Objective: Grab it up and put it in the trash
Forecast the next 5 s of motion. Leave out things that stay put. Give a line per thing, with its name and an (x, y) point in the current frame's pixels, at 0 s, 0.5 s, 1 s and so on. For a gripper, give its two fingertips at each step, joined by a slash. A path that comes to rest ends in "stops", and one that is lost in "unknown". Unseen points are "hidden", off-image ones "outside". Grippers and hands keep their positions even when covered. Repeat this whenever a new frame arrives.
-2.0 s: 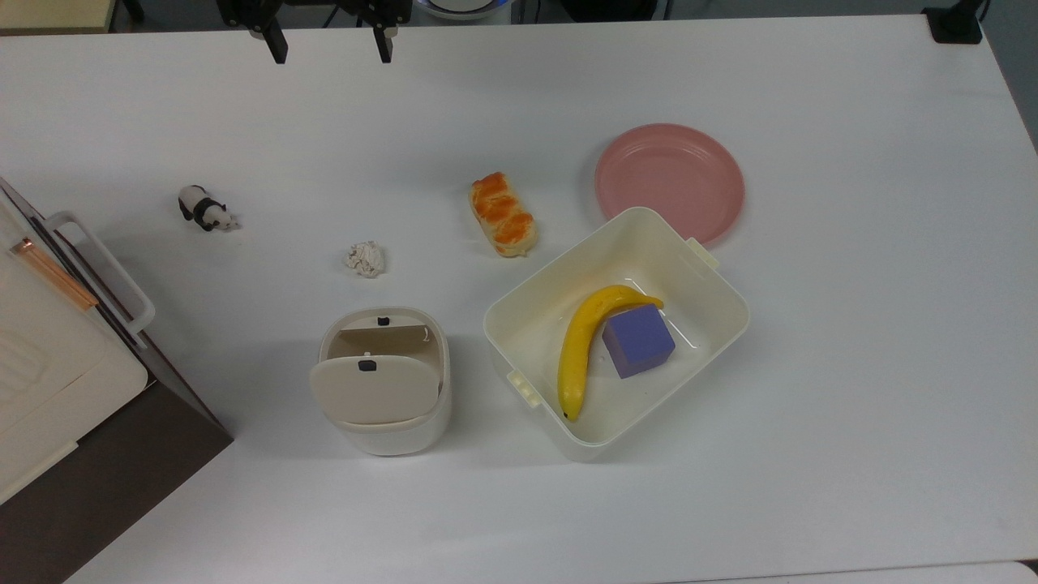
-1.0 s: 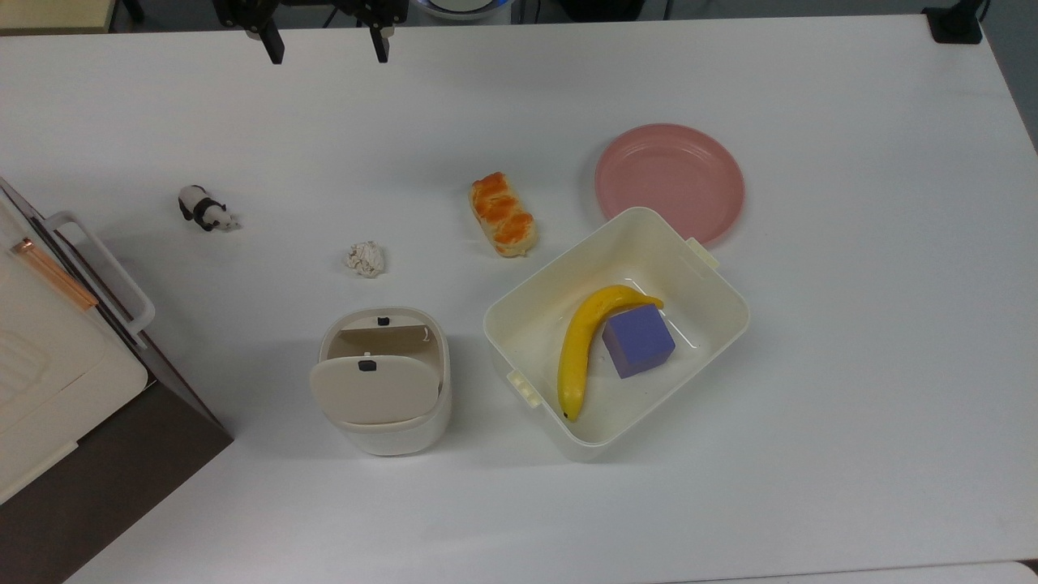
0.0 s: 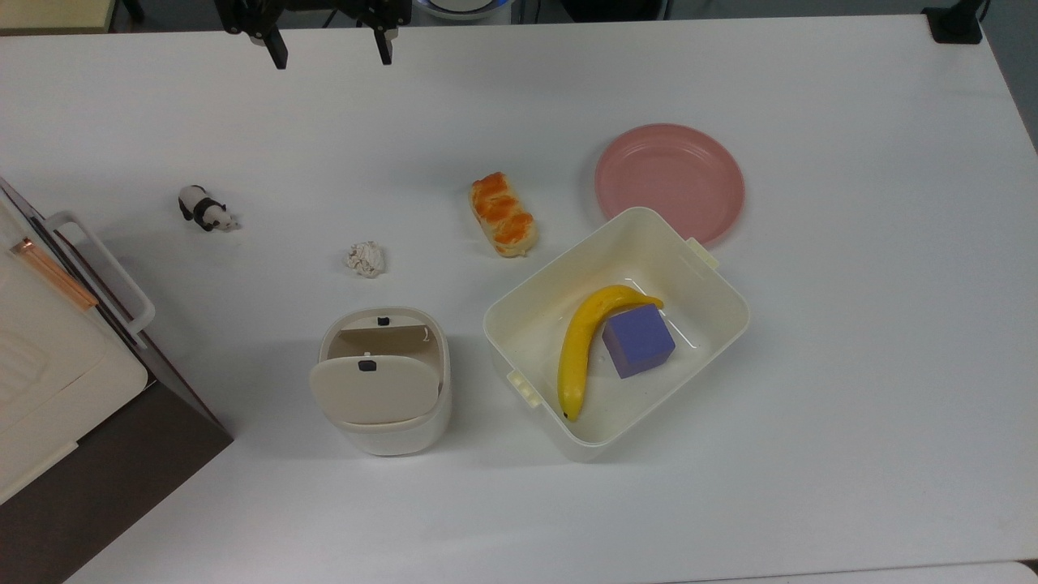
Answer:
gripper: (288, 62)/(383, 58) (290, 70)/(385, 66) (297, 81)/(390, 77) (288, 130)/(376, 129) (283, 227)/(366, 231) (321, 250)/(395, 254) (321, 248)/(387, 251) (327, 248)/(383, 250) (342, 251)/(362, 252) (356, 256)/(360, 256) (355, 233)/(359, 234)

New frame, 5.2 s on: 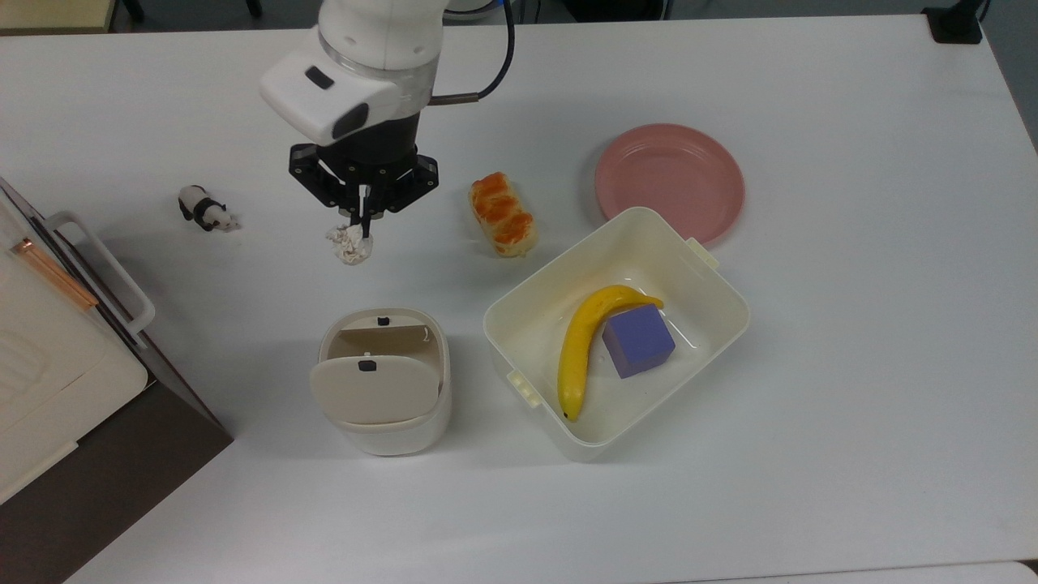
crumpled white paper ball: (350, 243) (344, 303) (349, 323) hidden hidden hidden hidden hidden hidden hidden hidden
gripper: (356, 229)/(360, 229) (350, 289)/(354, 290) (358, 310)/(369, 313) (350, 308)/(408, 323) (320, 241)/(389, 244) (242, 138)/(336, 135) (248, 116)/(342, 116) (258, 87)/(355, 95) (272, 90)/(368, 96) (278, 81)/(375, 87) (309, 76)/(404, 82)

